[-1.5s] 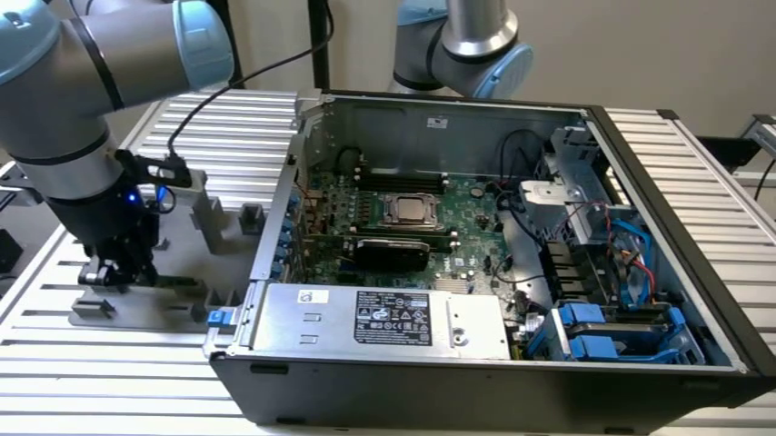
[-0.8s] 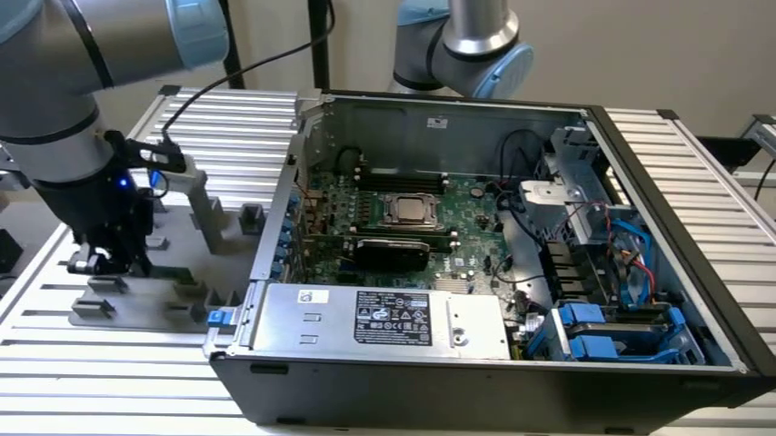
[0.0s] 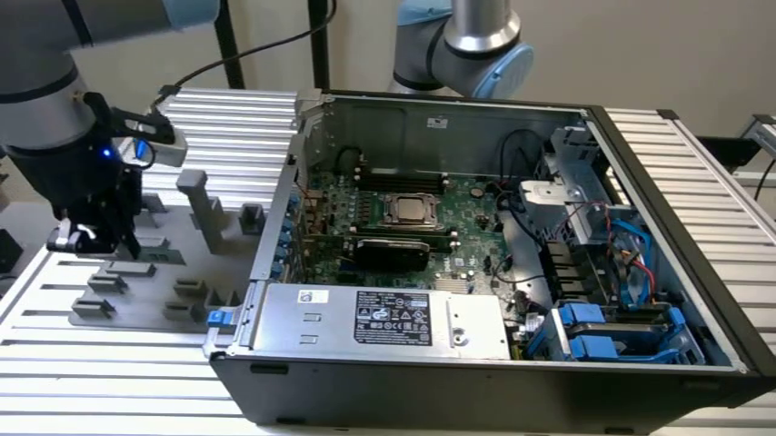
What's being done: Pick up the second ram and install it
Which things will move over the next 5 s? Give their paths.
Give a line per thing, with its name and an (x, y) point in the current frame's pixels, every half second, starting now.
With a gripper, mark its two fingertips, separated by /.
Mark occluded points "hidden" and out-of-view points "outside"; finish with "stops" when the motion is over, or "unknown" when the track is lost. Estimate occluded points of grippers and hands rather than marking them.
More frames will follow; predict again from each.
green RAM stick: (119, 252) (120, 240) (122, 228) (124, 216) (125, 205) (134, 193) (147, 183) (164, 175) (183, 167) (204, 159) (227, 156)
gripper: (131, 254)/(130, 256) (125, 242)/(123, 244) (121, 229)/(120, 231) (122, 215)/(121, 217) (130, 203)/(129, 206) (142, 193)/(141, 195) (155, 183)/(154, 185) (172, 174)/(170, 176) (190, 165)/(189, 167) (212, 158)/(211, 160) (236, 154)/(235, 157)

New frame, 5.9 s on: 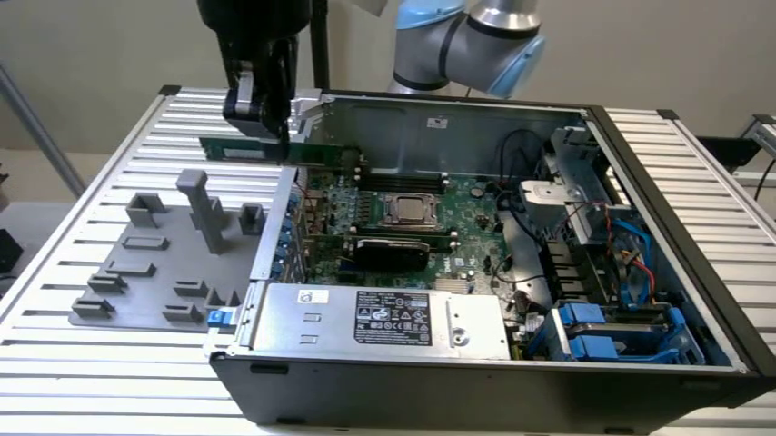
green RAM stick: (270, 151) (297, 151) (321, 151) (344, 150) (365, 149) (380, 145) (387, 142) (393, 139) (398, 137) (405, 140) (411, 144)
gripper: (280, 152)/(279, 154) (304, 151)/(303, 153) (328, 151)/(327, 153) (351, 150)/(351, 153) (371, 149)/(370, 151) (384, 145)/(384, 148) (392, 141)/(392, 143) (398, 137)/(398, 140) (403, 137)/(402, 139) (410, 139)/(410, 141) (418, 143)/(418, 145)

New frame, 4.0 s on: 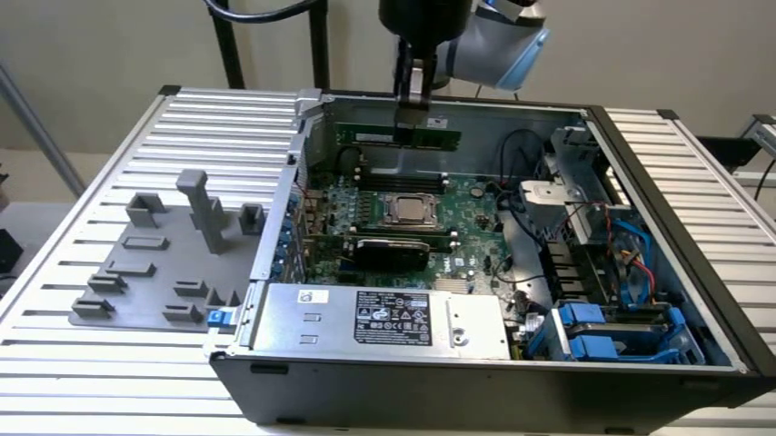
green RAM stick: (398, 137) (405, 140) (411, 144) (418, 147) (420, 148) (420, 148) (419, 149) (418, 153) (417, 159) (416, 164) (415, 169)
gripper: (403, 137)/(402, 139) (410, 139)/(410, 141) (418, 143)/(418, 145) (423, 148)/(423, 150) (423, 148)/(423, 150) (423, 148)/(423, 150) (423, 148)/(423, 150) (422, 153)/(422, 155) (421, 159)/(421, 161) (420, 165)/(420, 167) (419, 170)/(419, 172)

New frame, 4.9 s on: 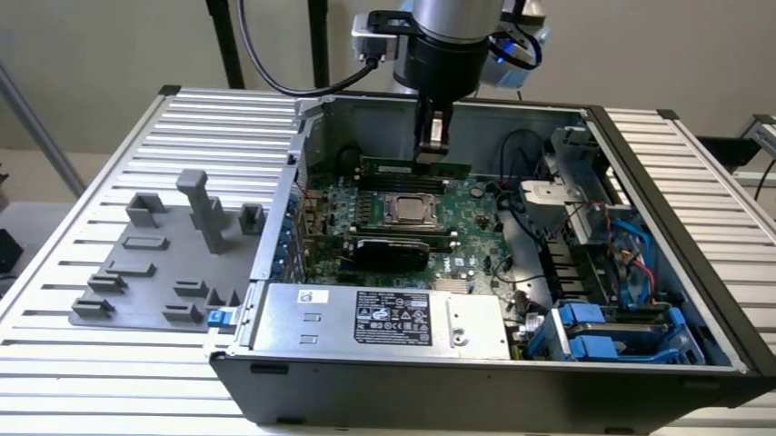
green RAM stick: (415, 168) (414, 173) (413, 178) (412, 183) (411, 188) (410, 192) (409, 197) (408, 201) (407, 206) (406, 212) (405, 217)
gripper: (419, 169)/(419, 171) (418, 175)/(418, 176) (418, 180)/(418, 182) (417, 185)/(417, 186) (416, 190)/(416, 191) (415, 194)/(415, 196) (414, 199)/(414, 201) (413, 203)/(413, 205) (412, 208)/(412, 210) (410, 213)/(410, 214) (409, 217)/(409, 219)

